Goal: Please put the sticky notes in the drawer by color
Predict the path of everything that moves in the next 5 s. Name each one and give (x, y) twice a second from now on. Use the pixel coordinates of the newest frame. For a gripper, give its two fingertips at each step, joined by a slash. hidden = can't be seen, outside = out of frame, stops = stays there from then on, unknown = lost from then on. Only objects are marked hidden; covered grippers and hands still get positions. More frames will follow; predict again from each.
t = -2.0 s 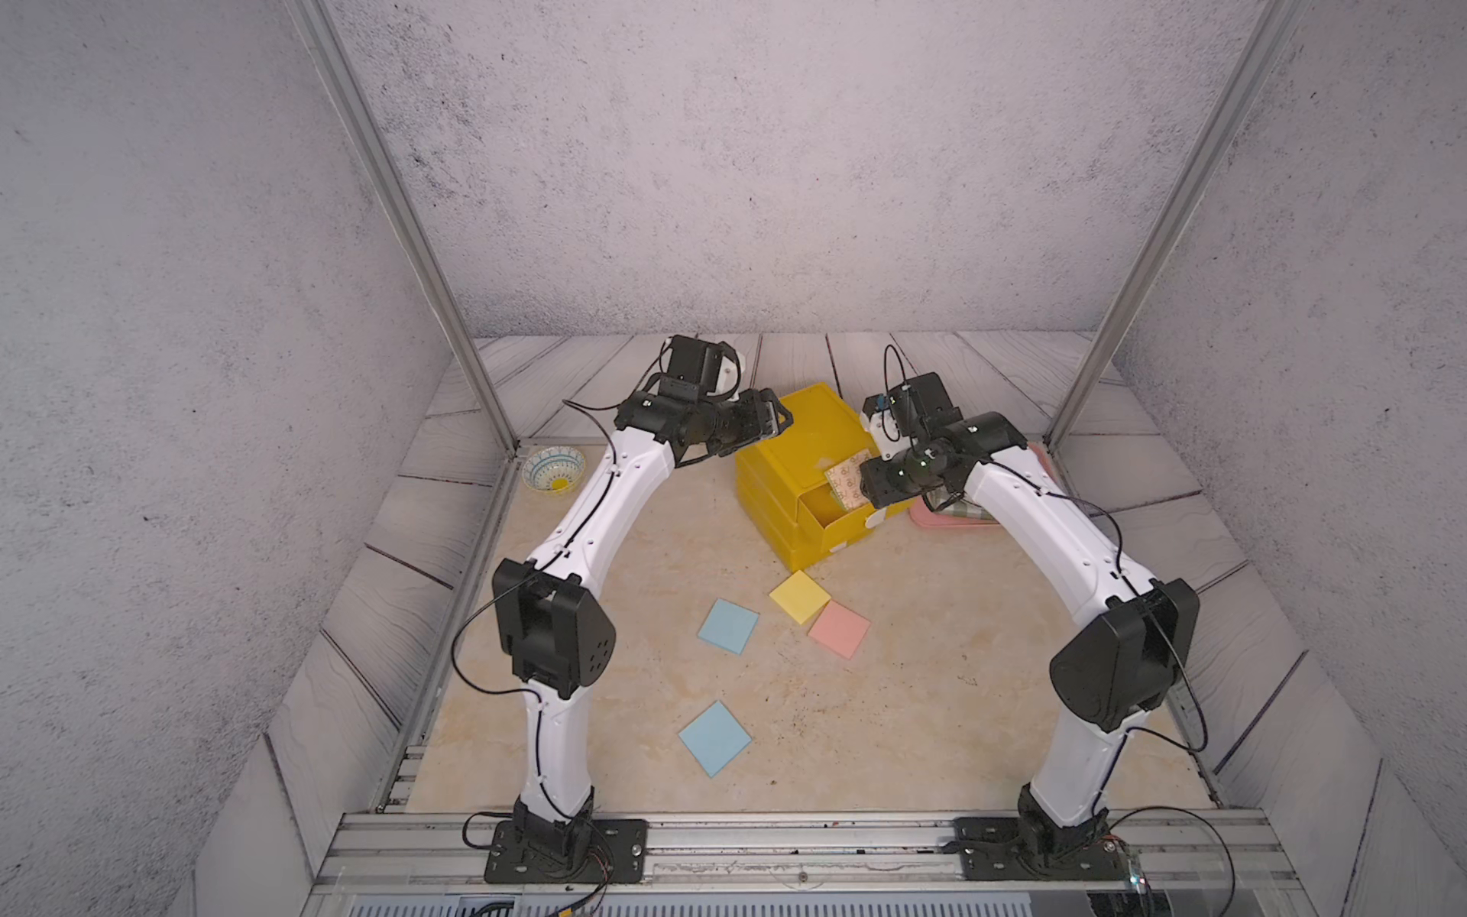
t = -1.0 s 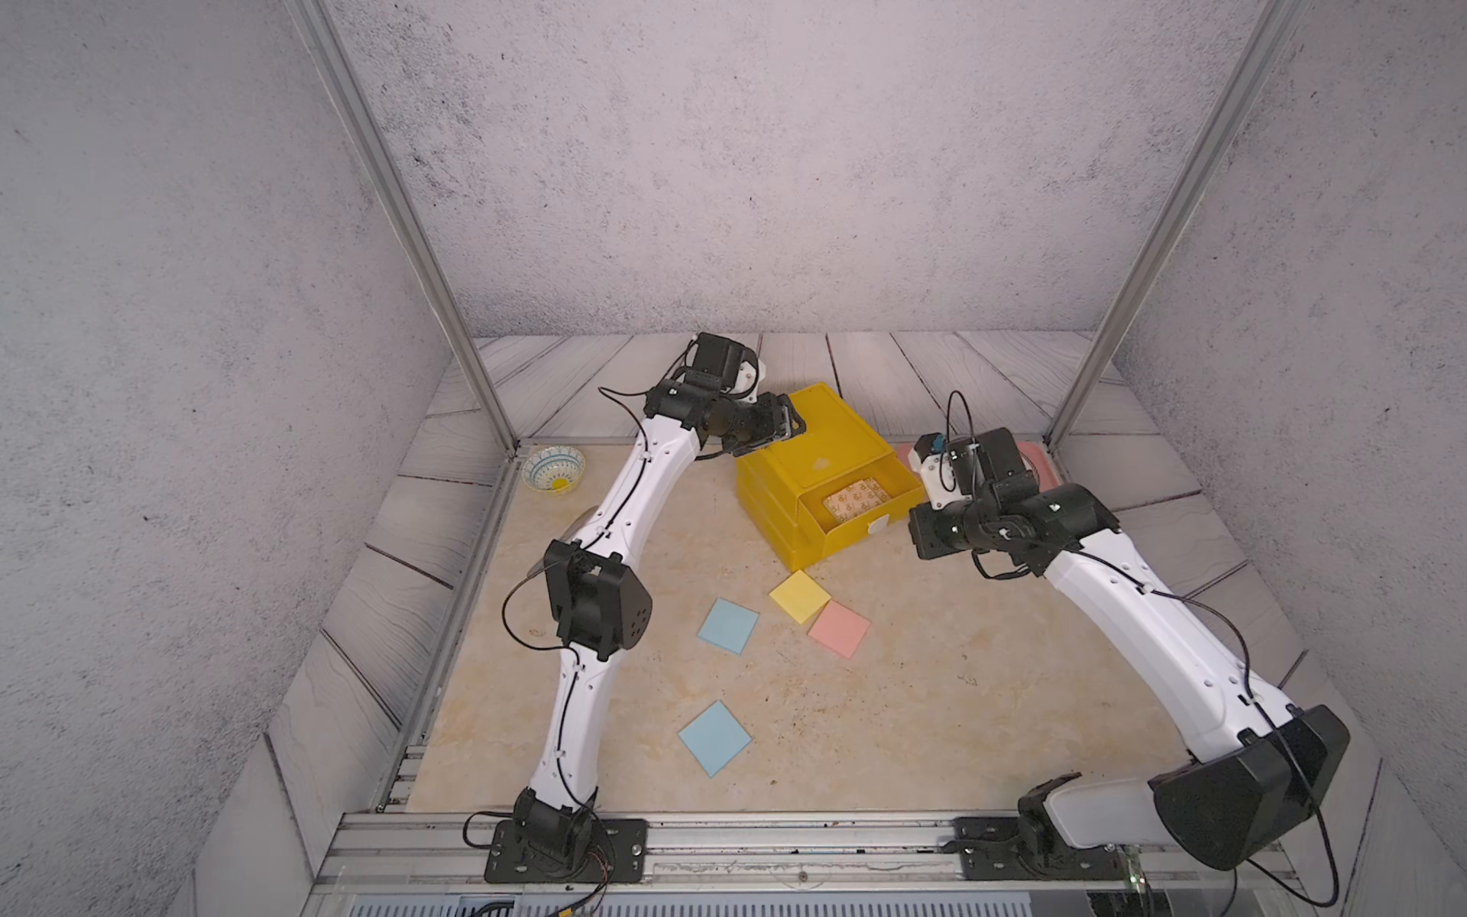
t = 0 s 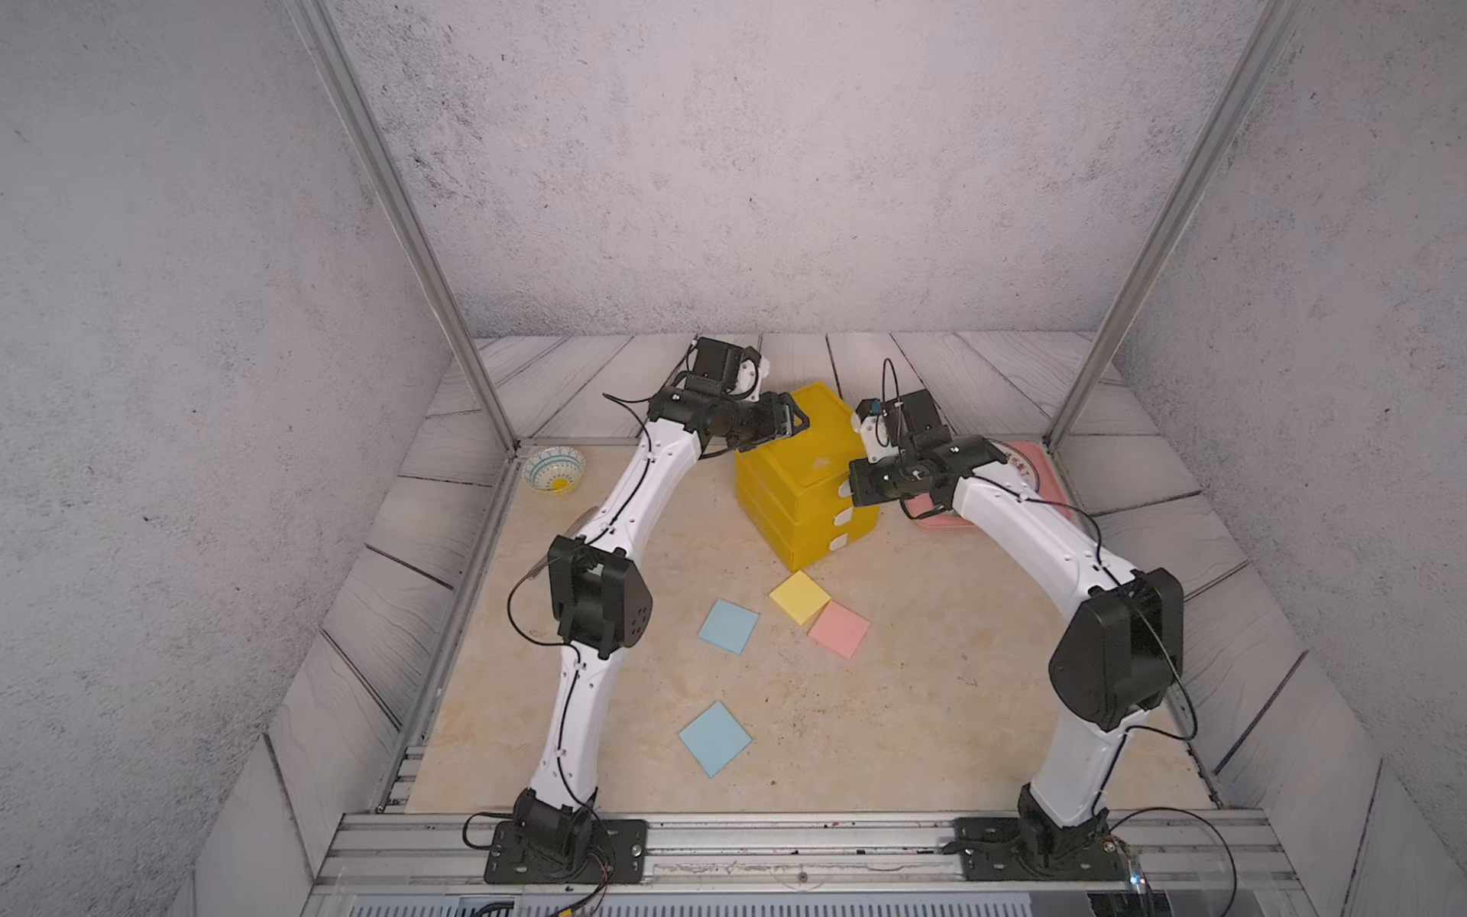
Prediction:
yellow drawer cabinet: (807, 472) (809, 472) (807, 472) (807, 471) (807, 470) (810, 469) (819, 466) (837, 475) stops
robot's left gripper: (778, 436)/(809, 425) (778, 439)/(810, 429) (783, 444)/(815, 435) (784, 445)/(817, 436) (786, 445)/(819, 436) (788, 442)/(820, 434) (798, 444)/(829, 436) (807, 438)/(836, 430) (808, 437)/(837, 428) (794, 450)/(826, 440) (738, 469)/(766, 451)
robot's right gripper: (850, 484)/(852, 484) (849, 532)/(881, 527) (828, 515)/(857, 508) (834, 512)/(855, 506) (835, 509)/(854, 505) (831, 505)/(852, 502) (837, 511)/(859, 508) (851, 522)/(874, 521) (840, 527)/(873, 530) (852, 520)/(886, 521) (841, 532)/(879, 533)

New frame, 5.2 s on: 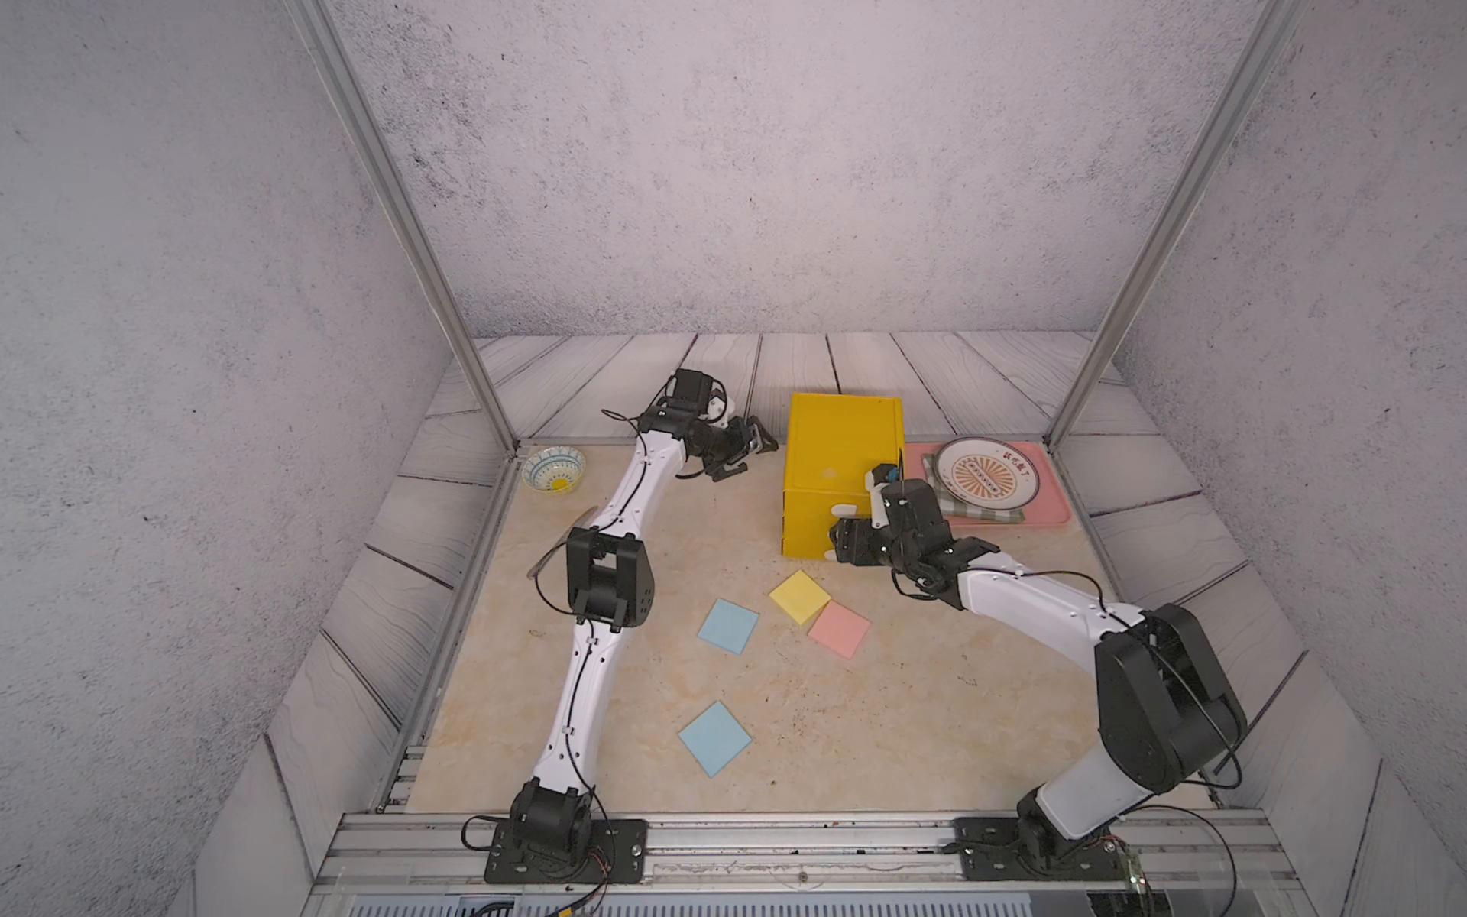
robot's left gripper: (747, 466)/(777, 445) (751, 466)/(785, 441) (752, 424)/(789, 402) (791, 456)/(826, 438) (794, 466)/(830, 449) (796, 474)/(833, 458) stops
robot's right gripper: (831, 534)/(870, 534) (843, 538)/(884, 536) (855, 576)/(896, 576) (831, 524)/(870, 528) (839, 516)/(877, 522) (858, 522)/(893, 530) (839, 531)/(871, 538) (846, 522)/(878, 530) (869, 524)/(901, 534) (852, 511)/(882, 523) (854, 509)/(882, 523)

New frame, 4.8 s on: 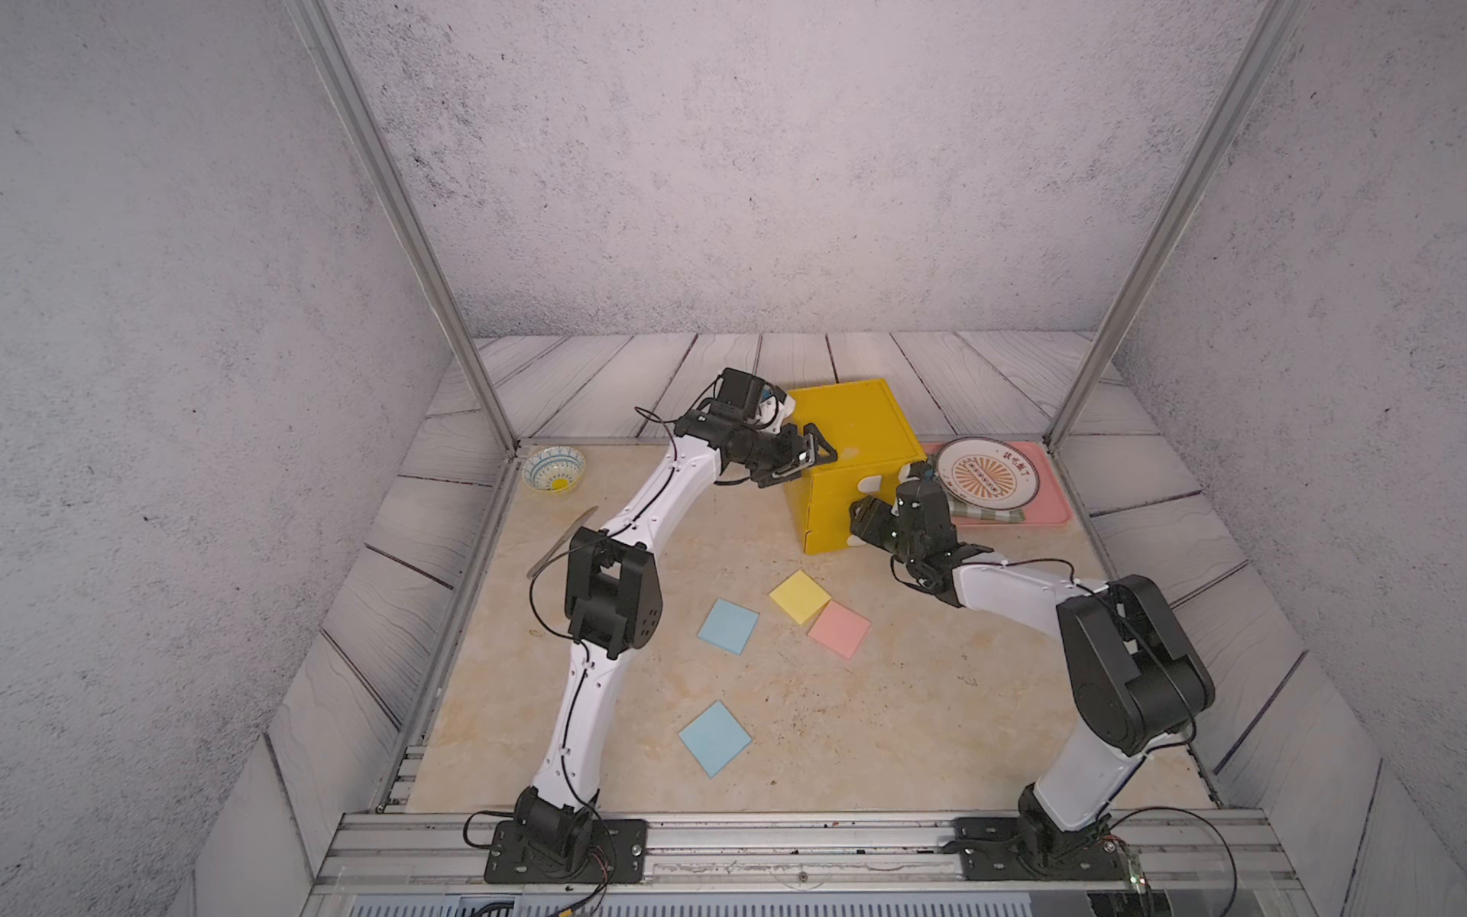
robot's right gripper: (854, 506)/(881, 519) (856, 511)/(885, 525) (894, 525)/(925, 541) (879, 493)/(911, 508) (863, 494)/(893, 509) (860, 504)/(891, 519) (885, 546)/(920, 559) (874, 501)/(909, 517) (870, 516)/(906, 531) (895, 545)/(934, 558) (887, 570)/(925, 577)

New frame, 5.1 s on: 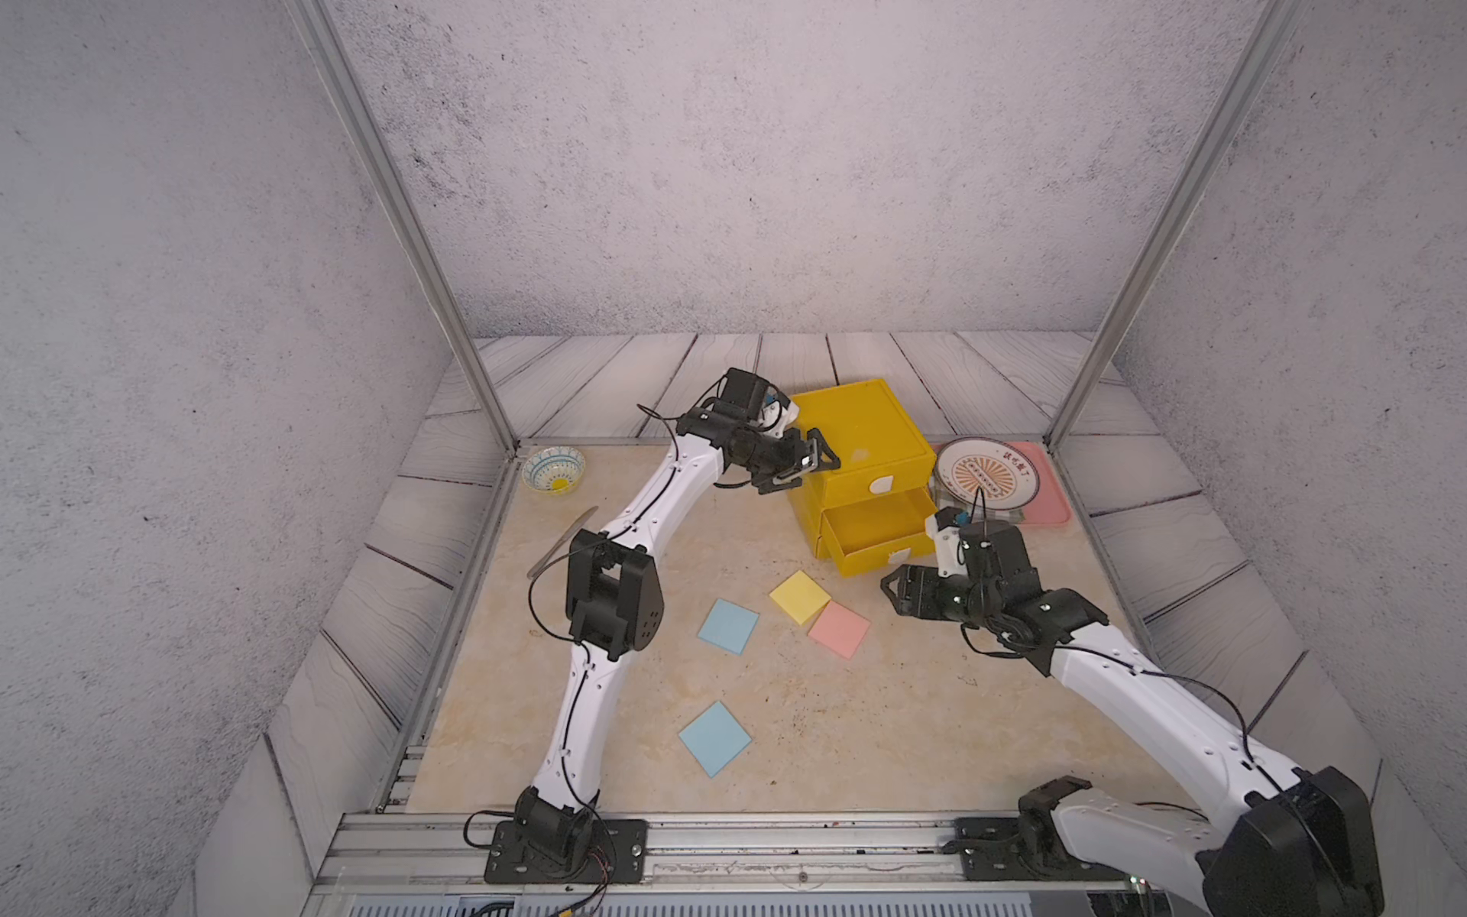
pink sticky note pad: (839, 628) (839, 628) (839, 628) (838, 629) (835, 630) (834, 630) (832, 628) (839, 600) (853, 556) (868, 513) (871, 501)
robot's left gripper: (800, 481)/(839, 463) (747, 462)/(791, 444) (701, 567)/(747, 549) (707, 561)/(751, 543) (712, 542)/(755, 523) stops
robot's right gripper: (882, 584)/(920, 588) (843, 658)/(882, 647) (829, 635)/(872, 613) (821, 652)/(866, 624) (819, 629)/(866, 603) (827, 655)/(873, 625) (816, 656)/(857, 627) (831, 645)/(859, 628) (855, 529)/(893, 517) stops

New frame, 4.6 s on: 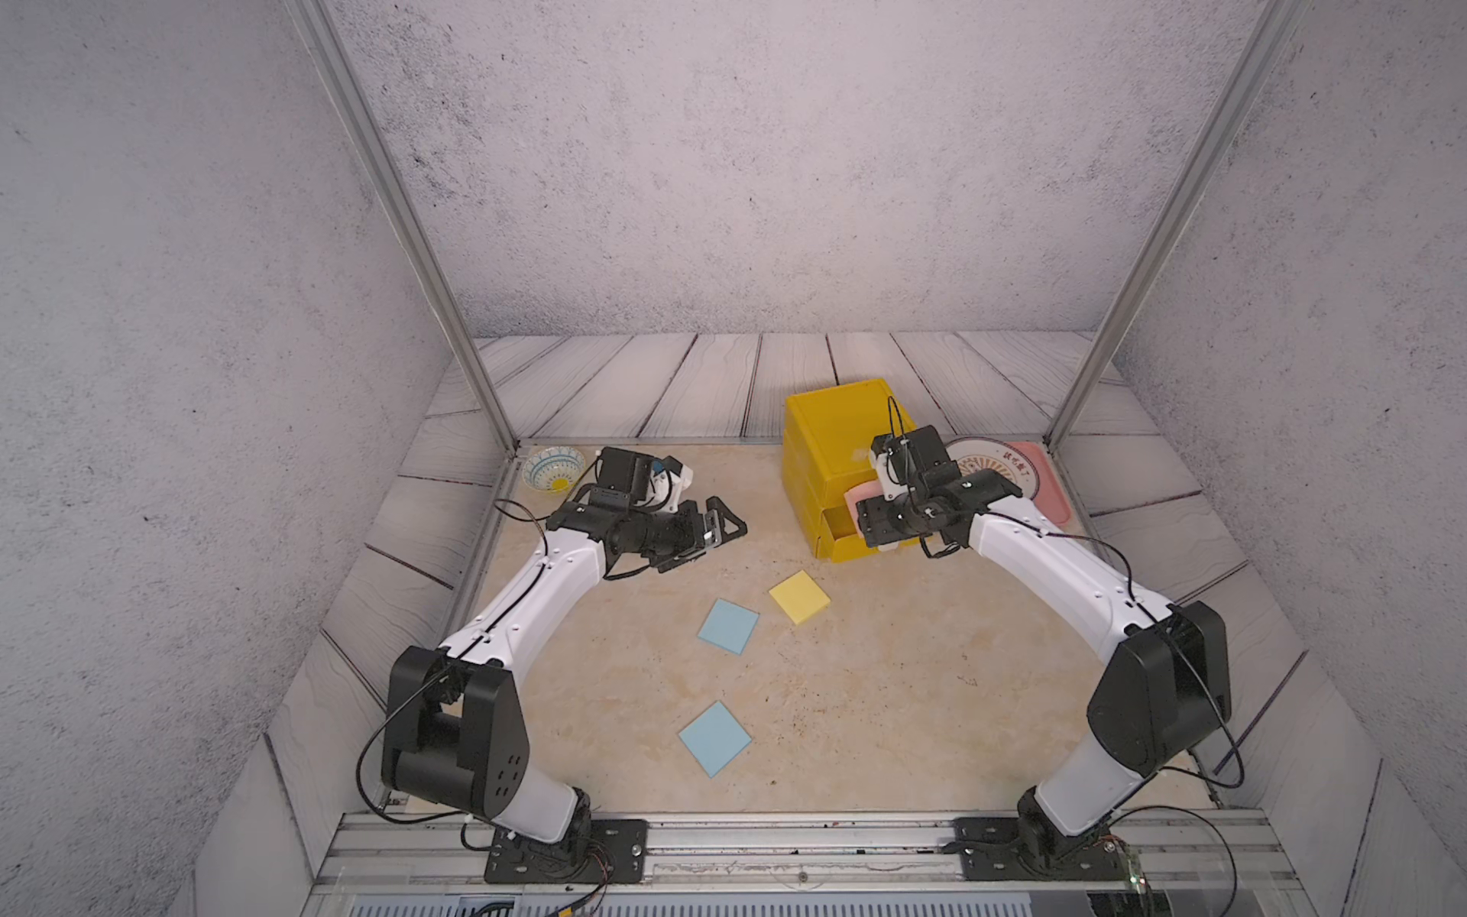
yellow sticky note pad: (800, 596) (800, 596) (800, 596) (800, 596) (800, 596) (800, 596) (798, 596) (797, 593) (815, 570) (835, 524) (857, 492)
robot's left gripper: (703, 549)/(745, 527) (704, 550)/(745, 528) (705, 550)/(746, 529) (704, 554)/(745, 532) (704, 554)/(745, 532) (713, 555)/(754, 534) (713, 556)/(754, 535) (711, 559)/(753, 538) (710, 552)/(751, 531) (728, 483)/(771, 463) (789, 444)/(830, 428)
robot's right gripper: (861, 524)/(903, 514) (857, 524)/(901, 512) (857, 515)/(897, 505) (854, 503)/(902, 492) (857, 524)/(905, 513) (821, 611)/(869, 595) (780, 610)/(825, 585) (783, 614)/(825, 591) (808, 617)/(838, 600) (827, 538)/(867, 522) (841, 508)/(881, 496)

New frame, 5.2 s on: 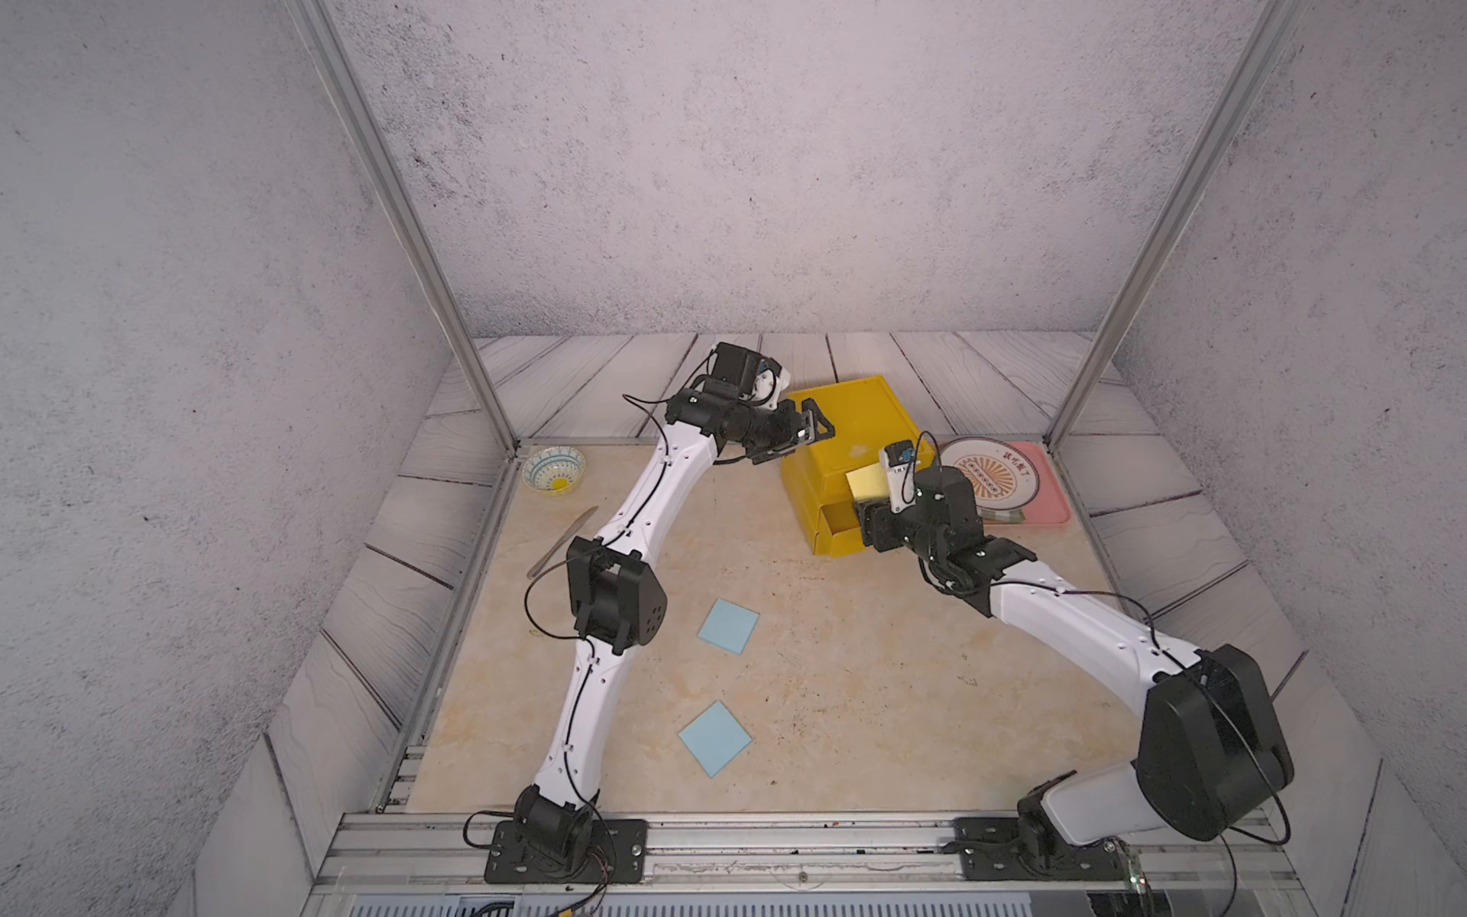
robot's right gripper: (853, 506)/(892, 495) (850, 509)/(888, 497) (848, 506)/(887, 495) (849, 504)/(888, 493) (856, 505)/(896, 494) (850, 488)/(890, 477) (841, 499)/(890, 486) (875, 497)/(920, 486) (888, 556)/(902, 554) (867, 524)/(880, 524) (862, 527)/(880, 524)

